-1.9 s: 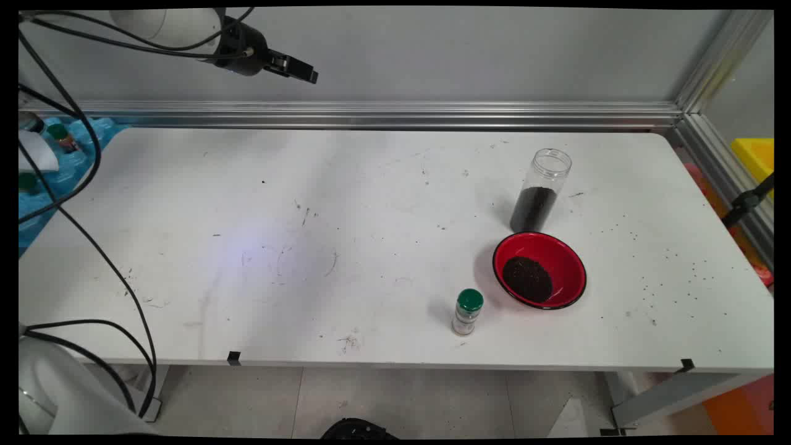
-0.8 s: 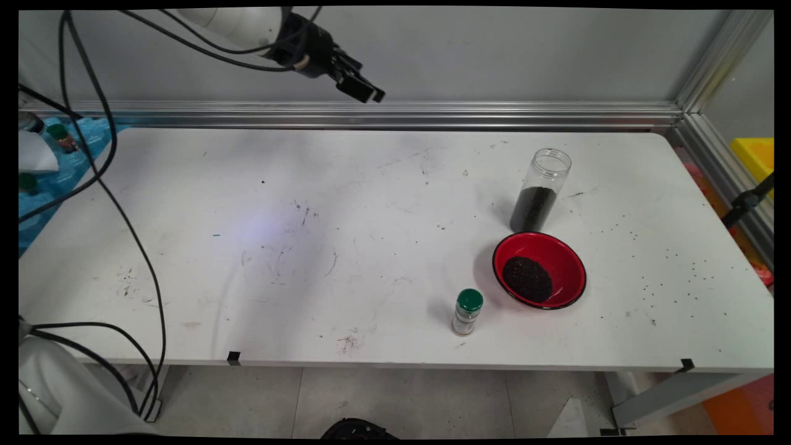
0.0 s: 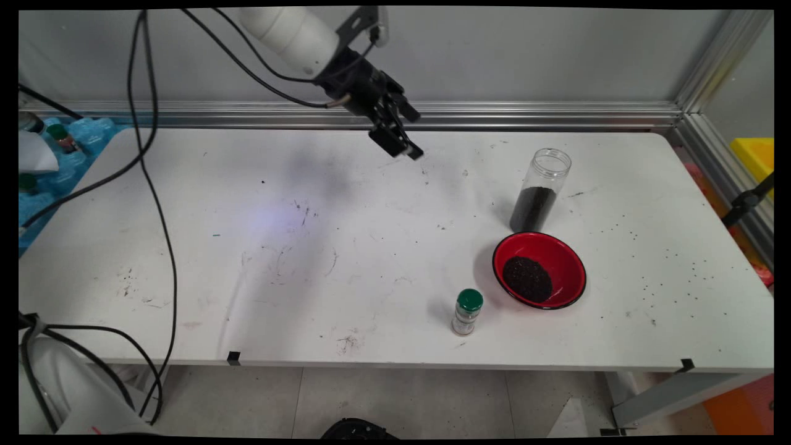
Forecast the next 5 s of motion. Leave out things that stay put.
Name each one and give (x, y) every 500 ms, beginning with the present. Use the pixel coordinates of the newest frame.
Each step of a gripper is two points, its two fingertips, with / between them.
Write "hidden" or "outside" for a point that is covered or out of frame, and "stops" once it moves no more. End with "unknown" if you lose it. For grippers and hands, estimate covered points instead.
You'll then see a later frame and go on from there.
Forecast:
clear jar of dark grains: (540, 192) (540, 192) (540, 192) (540, 192) (540, 192) (540, 192) (542, 189) (542, 187) (546, 176) (548, 162) (550, 148)
black robot gripper: (418, 156)/(415, 117) (455, 180)/(455, 142) (481, 197)/(480, 160) (506, 214)/(505, 178) (523, 226)/(522, 192) (529, 231)/(530, 198) (533, 227)/(538, 201) (534, 224)/(541, 202) (535, 214)/(544, 190) (535, 202)/(546, 174) (535, 190)/(548, 158)

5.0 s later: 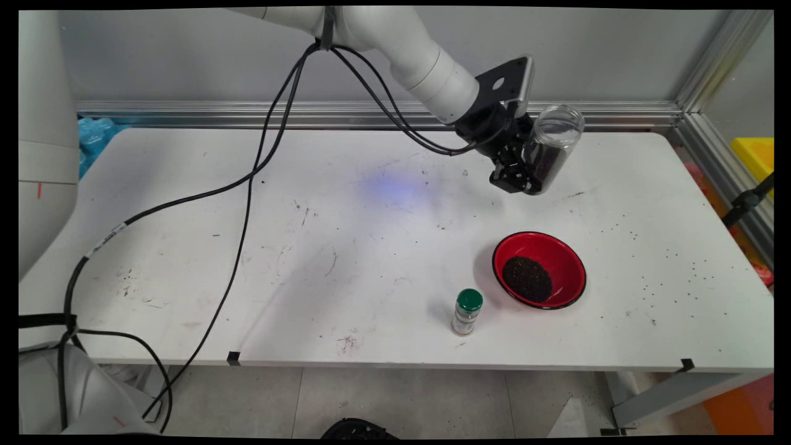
clear jar of dark grains: (550, 148) (554, 160) (553, 176) (553, 189) (555, 192) (555, 194) (555, 195) (555, 199) (557, 202) stops
black robot gripper: (535, 190)/(548, 158) (536, 194)/(551, 160) (535, 199)/(557, 167) (535, 203)/(564, 173) (538, 196)/(569, 174) (542, 191)/(573, 173) (544, 189)/(575, 172) (546, 191)/(577, 174) (551, 195)/(580, 176) (558, 195)/(586, 177) (566, 194)/(592, 178)

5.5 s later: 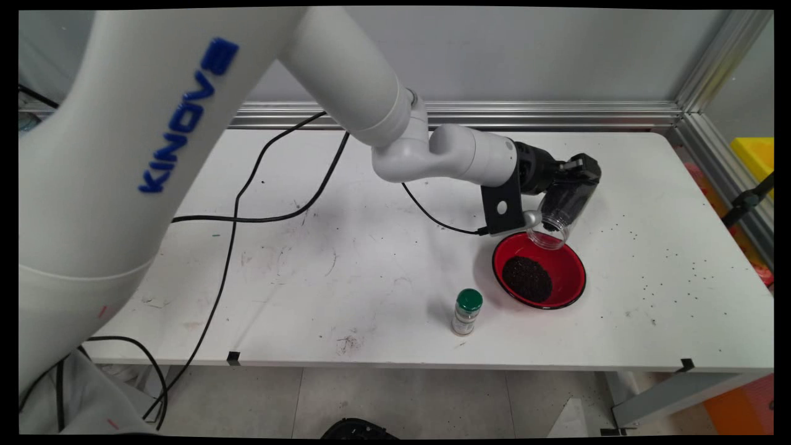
clear jar of dark grains: (565, 206) (568, 204) (572, 203) (578, 202) (585, 201) (592, 197) (596, 193) (598, 192) stops
black robot gripper: (573, 194)/(597, 178) (582, 193)/(603, 177) (588, 194)/(607, 177) (597, 194)/(616, 177) (607, 194)/(625, 177) (616, 189)/(635, 172) (623, 187)/(643, 168) (626, 187)/(646, 168) stops

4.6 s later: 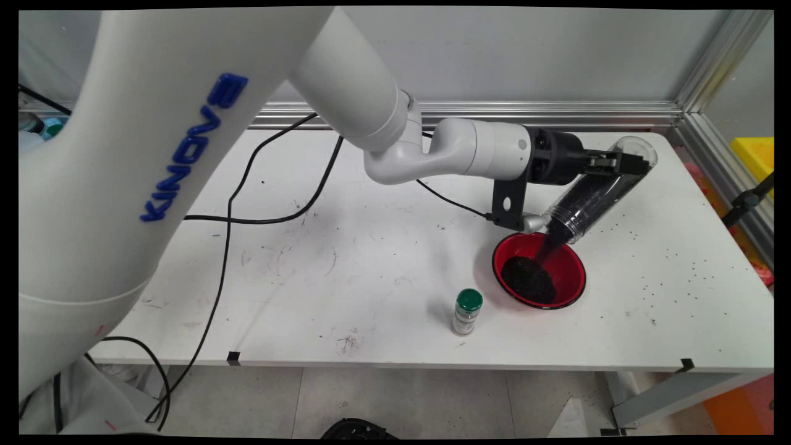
clear jar of dark grains: (601, 190) (601, 189) (602, 188) (602, 186) (601, 184) (597, 182) (591, 180) (586, 178) (582, 174) (571, 173) (561, 172)
black robot gripper: (629, 185)/(649, 166) (629, 184)/(648, 164) (629, 183)/(648, 163) (629, 181)/(647, 161) (628, 178)/(647, 157) (623, 175)/(642, 153) (613, 172)/(634, 150) (604, 169)/(626, 147) (597, 166)/(620, 143) (577, 167)/(605, 143) (560, 170)/(592, 145)

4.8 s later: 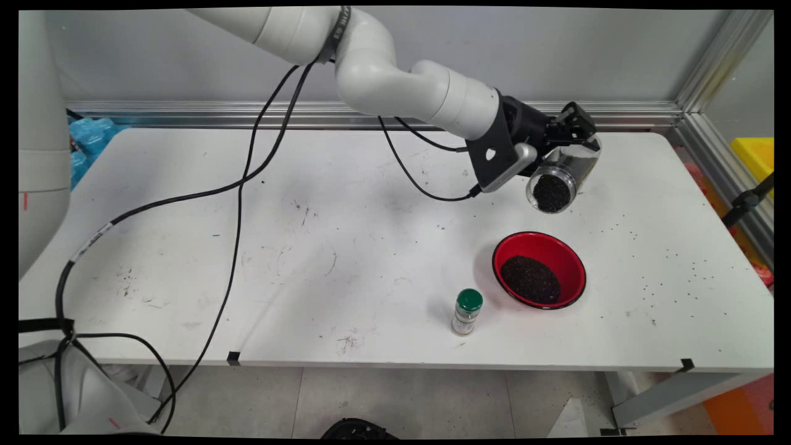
clear jar of dark grains: (564, 172) (557, 171) (551, 171) (548, 167) (549, 163) (557, 157) (565, 154) (568, 159) (563, 166) (552, 176) (545, 183)
black robot gripper: (565, 168)/(596, 143) (552, 174)/(585, 147) (538, 180)/(575, 152) (534, 186)/(565, 150) (533, 190)/(559, 151) (538, 191)/(558, 154) (545, 192)/(561, 160) (552, 199)/(564, 171) (550, 207)/(559, 181) (540, 215)/(549, 190) (536, 220)/(544, 197)

